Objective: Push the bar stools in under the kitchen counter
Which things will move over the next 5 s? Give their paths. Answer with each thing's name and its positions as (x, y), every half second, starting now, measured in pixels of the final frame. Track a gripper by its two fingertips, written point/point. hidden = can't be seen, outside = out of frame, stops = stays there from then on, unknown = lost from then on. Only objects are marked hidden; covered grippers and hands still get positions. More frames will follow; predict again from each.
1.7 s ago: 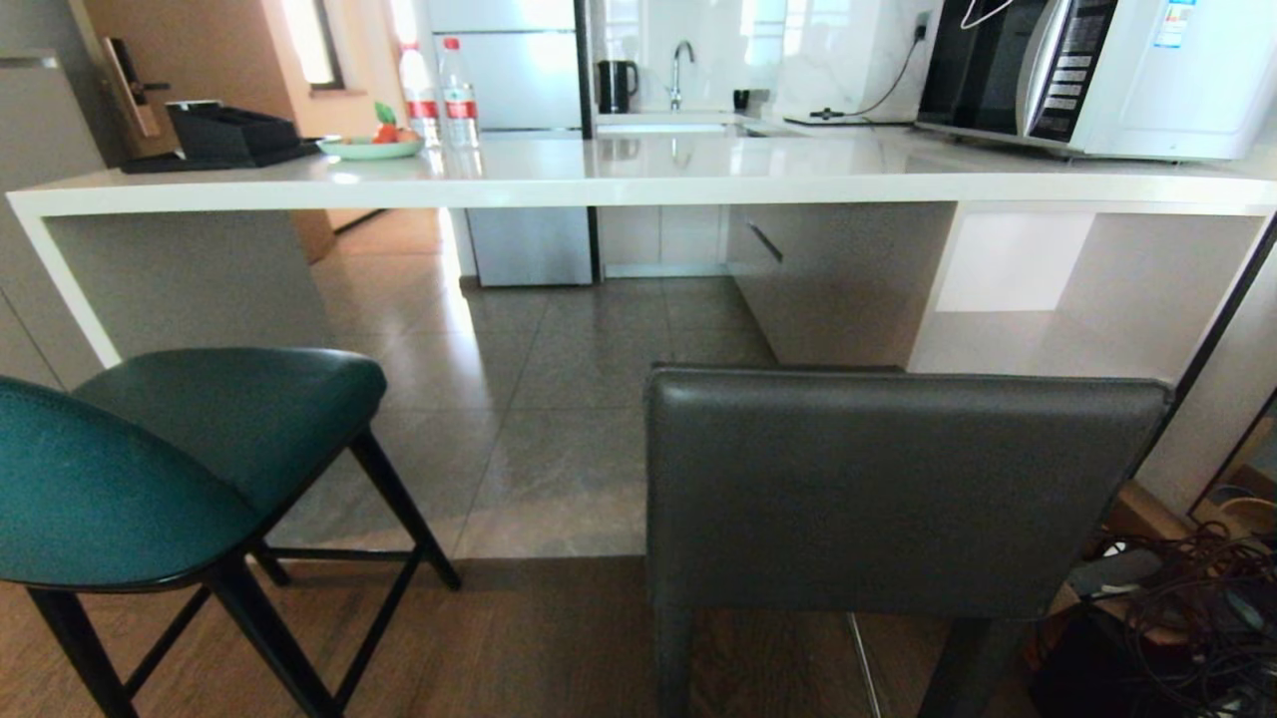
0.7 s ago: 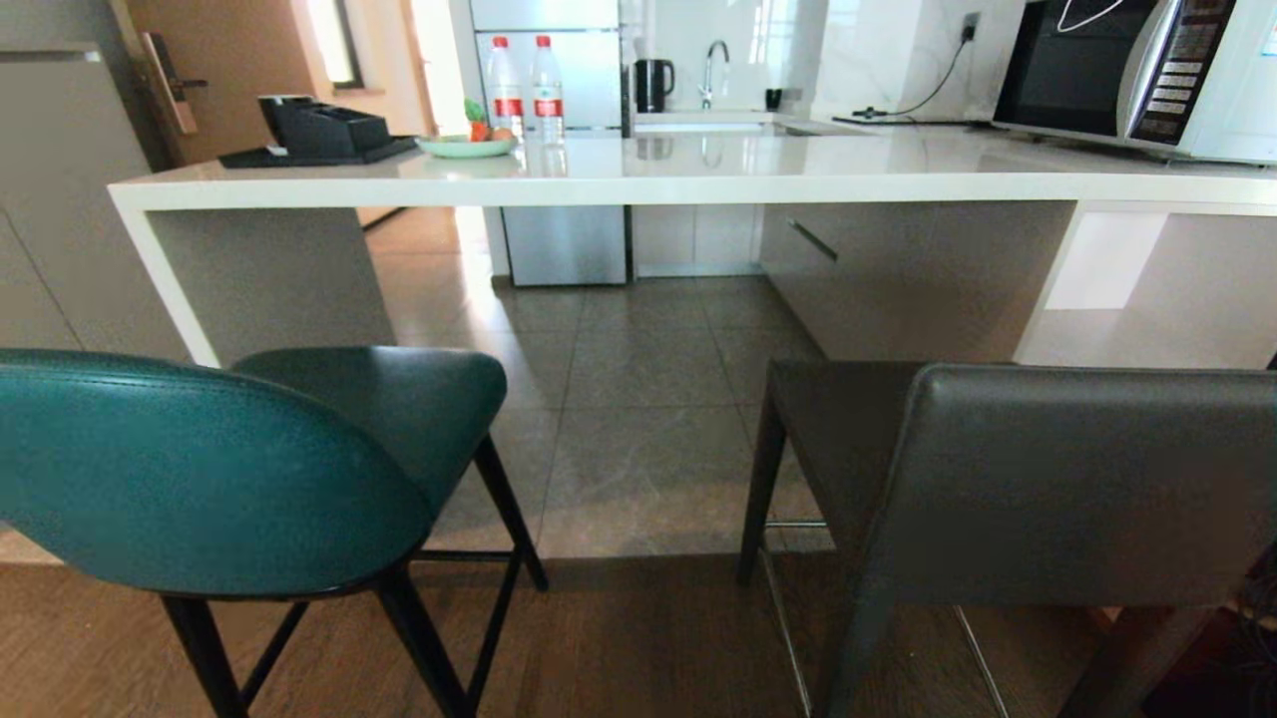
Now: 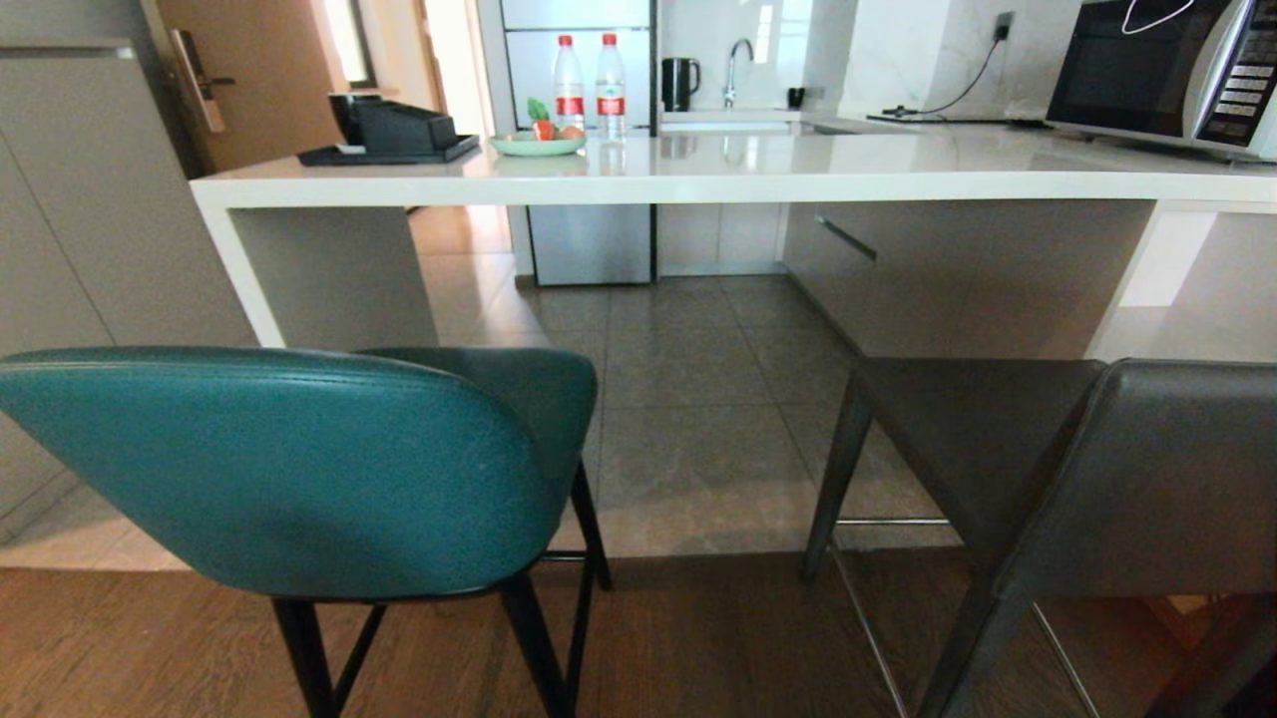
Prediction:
teal bar stool: (333, 509) (430, 510) (530, 511) (636, 511) stops
robot's left gripper: outside outside outside outside outside outside outside outside outside outside (68, 587)/(72, 588)

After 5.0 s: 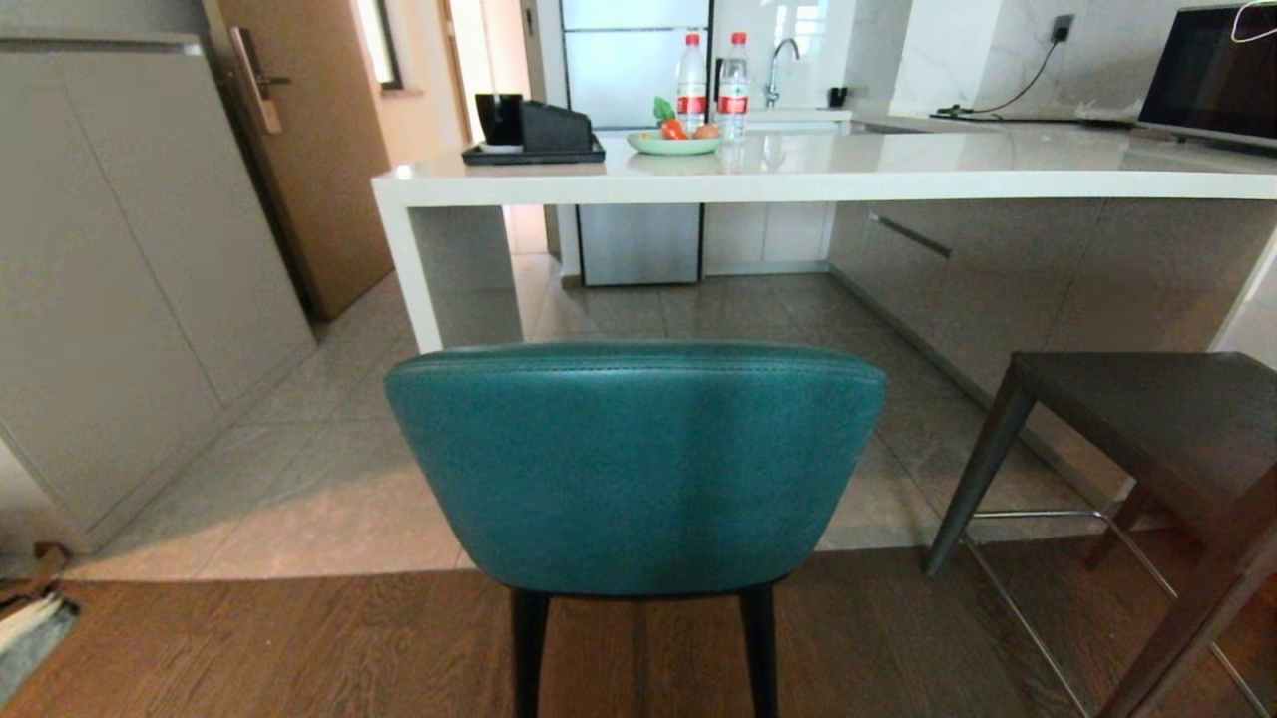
robot's left gripper: (68, 587)/(72, 588) (315, 428)/(318, 428) (346, 396)/(349, 397) (378, 399)/(380, 399) (437, 404)/(439, 405) (454, 391)/(456, 392) (450, 389)/(453, 390) (457, 416)/(459, 416) (458, 416)/(460, 417) (465, 412)/(468, 412) (472, 402)/(475, 403)
robot's right gripper: outside (1179, 431)/(1183, 431) (1008, 387)/(1011, 387) (939, 376)/(942, 375) (888, 377)/(891, 377) (881, 382)/(885, 381) (877, 383)/(880, 383) (858, 353)/(862, 352) (872, 404)/(875, 403) (846, 408)/(849, 407) (832, 407)/(835, 406)

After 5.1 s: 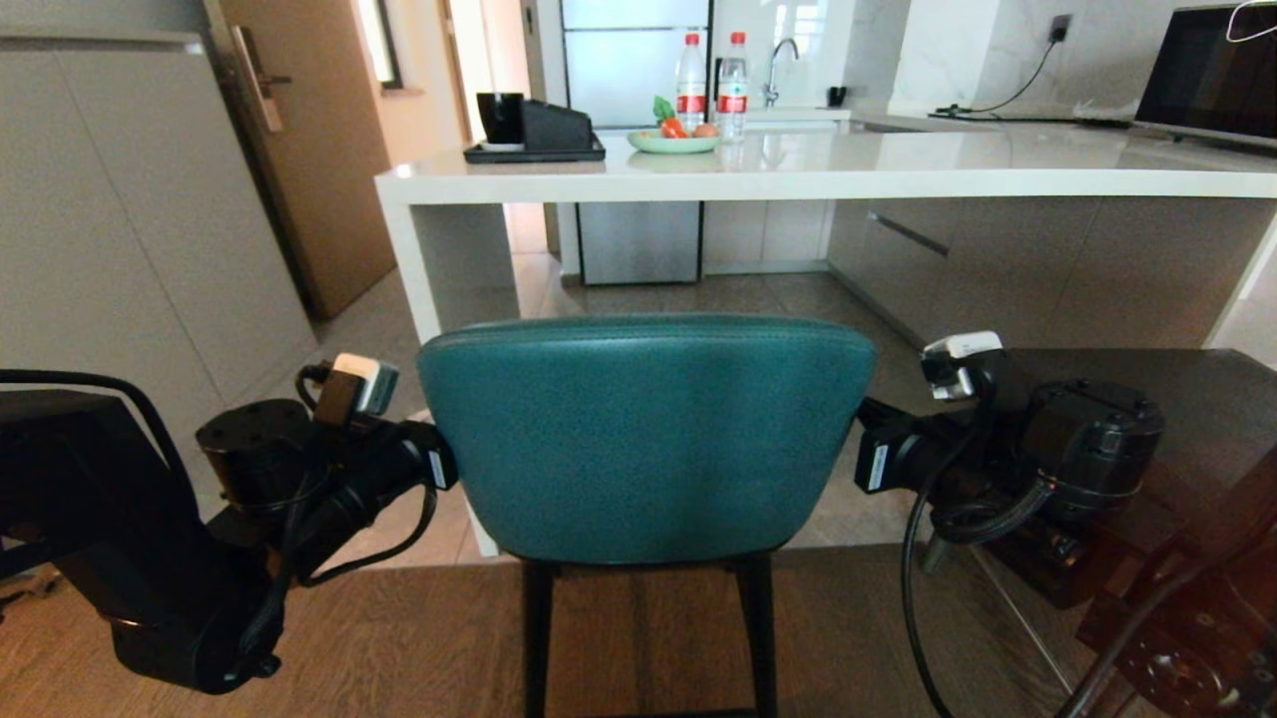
teal bar stool: (646, 487) (647, 478) (651, 473) (648, 468) (650, 462) (658, 456) (662, 455) (667, 453) (682, 447) stops
robot's left gripper: (475, 397)/(477, 398) (483, 381)/(486, 382) (486, 385)/(488, 386) (483, 393)/(485, 394) (483, 373)/(485, 374) (486, 362)/(488, 363) (480, 372)/(482, 373) (489, 367)/(492, 368) (508, 347)/(511, 347) (481, 384)/(483, 385) (474, 414)/(476, 415)
robot's right gripper: (830, 404)/(832, 403) (820, 397)/(823, 396) (818, 392)/(821, 391) (802, 365)/(805, 365) (831, 405)/(833, 404) (837, 408)/(839, 408) (844, 405)/(846, 405) (848, 403)/(850, 402) (846, 407)/(849, 406) (881, 399)/(883, 398) (904, 344)/(907, 344)

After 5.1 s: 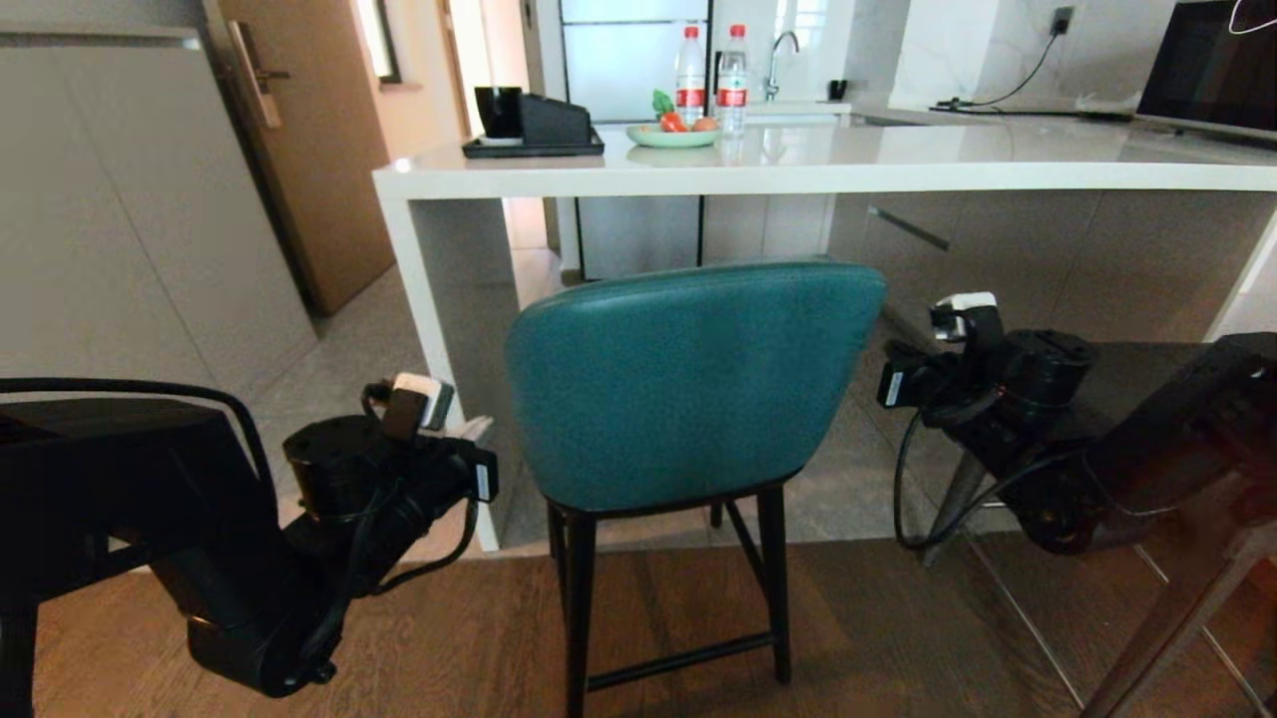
teal bar stool: (686, 445) (680, 442) (676, 437) (680, 431) (674, 429) (674, 429) (674, 429) (673, 427) (660, 422) stops
robot's left gripper: (487, 411)/(489, 411) (512, 394)/(515, 394) (523, 378)/(526, 379) (524, 366)/(526, 366) (501, 357)/(504, 358) (478, 366)/(480, 367) (495, 402)/(498, 402) (508, 401)/(511, 402) (505, 386)/(507, 386) (497, 375)/(500, 375) (486, 391)/(489, 391)
robot's right gripper: (889, 336)/(892, 335) (836, 339)/(839, 338) (821, 349)/(824, 348) (822, 353)/(825, 353) (822, 367)/(825, 366) (817, 371)/(820, 371) (832, 353)/(834, 353) (848, 308)/(850, 308) (804, 317)/(806, 316) (804, 326)/(806, 326) (843, 367)/(845, 367)

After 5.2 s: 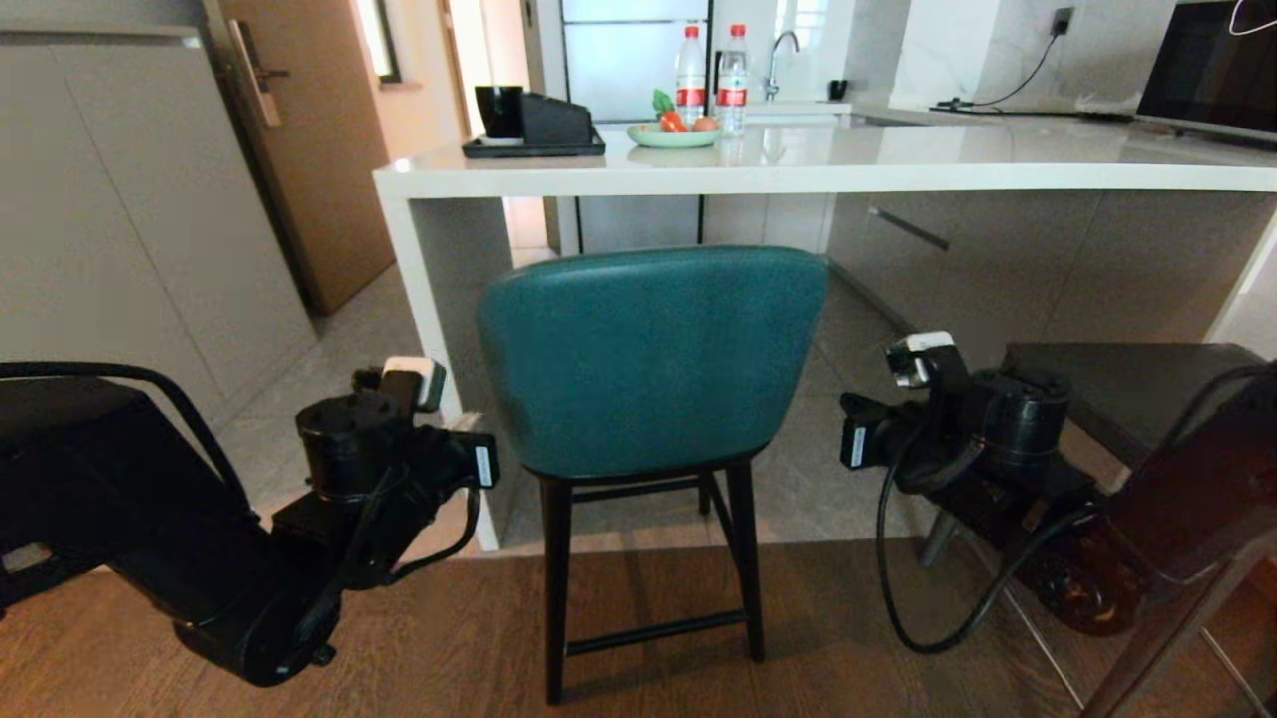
robot's left gripper: (478, 405)/(480, 406) (491, 400)/(494, 400) (513, 399)/(516, 399) (526, 402)/(529, 402) (521, 405)/(524, 405) (518, 403)/(521, 404) (516, 402)/(518, 402) (515, 401)/(518, 401) (515, 403)/(518, 403) (517, 414)/(520, 415) (441, 489)/(445, 490)
robot's right gripper: (845, 386)/(847, 386) (817, 412)/(819, 411) (804, 396)/(807, 395) (801, 396)/(804, 395) (799, 400)/(802, 400) (796, 395)/(799, 394) (798, 390)/(801, 389) (797, 393)/(800, 392) (797, 398)/(800, 397) (804, 416)/(807, 415) (937, 472)/(940, 471)

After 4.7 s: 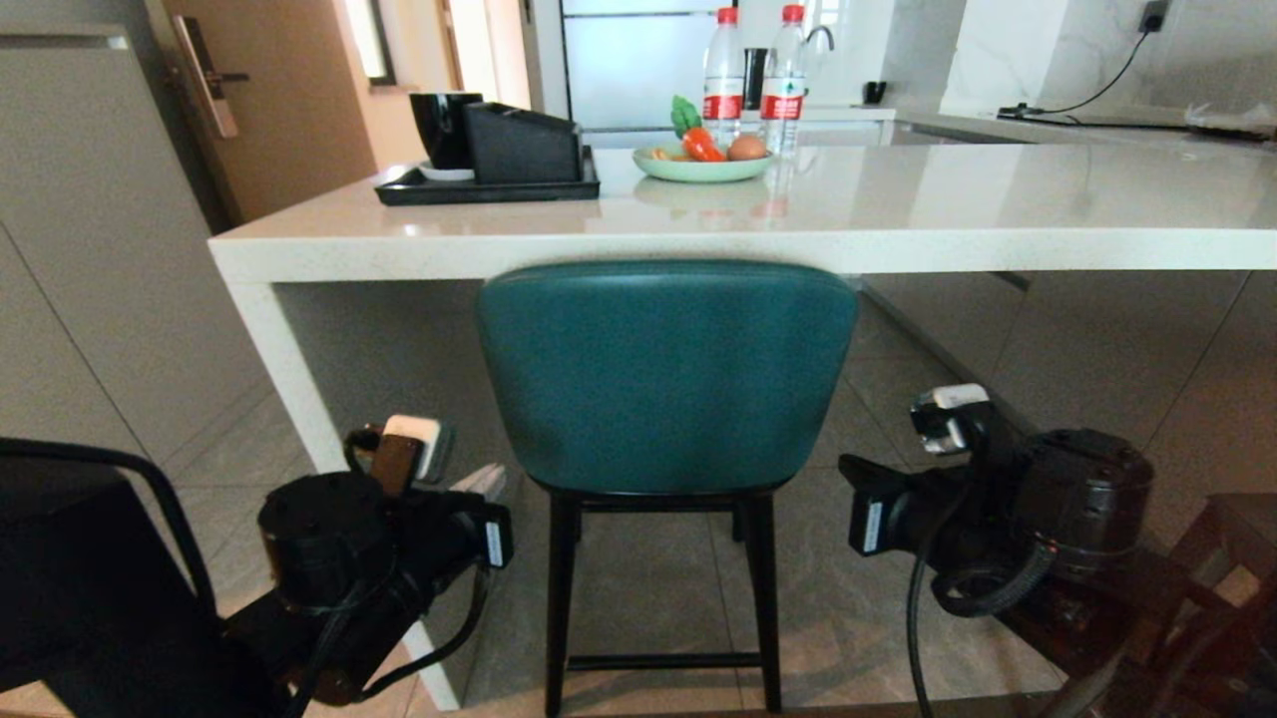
teal bar stool: (666, 437) (666, 437) (666, 437) (666, 437) (666, 437) (666, 437) (666, 437) (660, 414) (654, 377) (651, 354) (651, 351)
robot's left gripper: (499, 457)/(502, 457) (360, 464)/(364, 465) (156, 490)/(160, 490) outside outside outside outside stops
robot's right gripper: (843, 445)/(847, 445) (1050, 486)/(1054, 486) outside outside outside outside outside stops

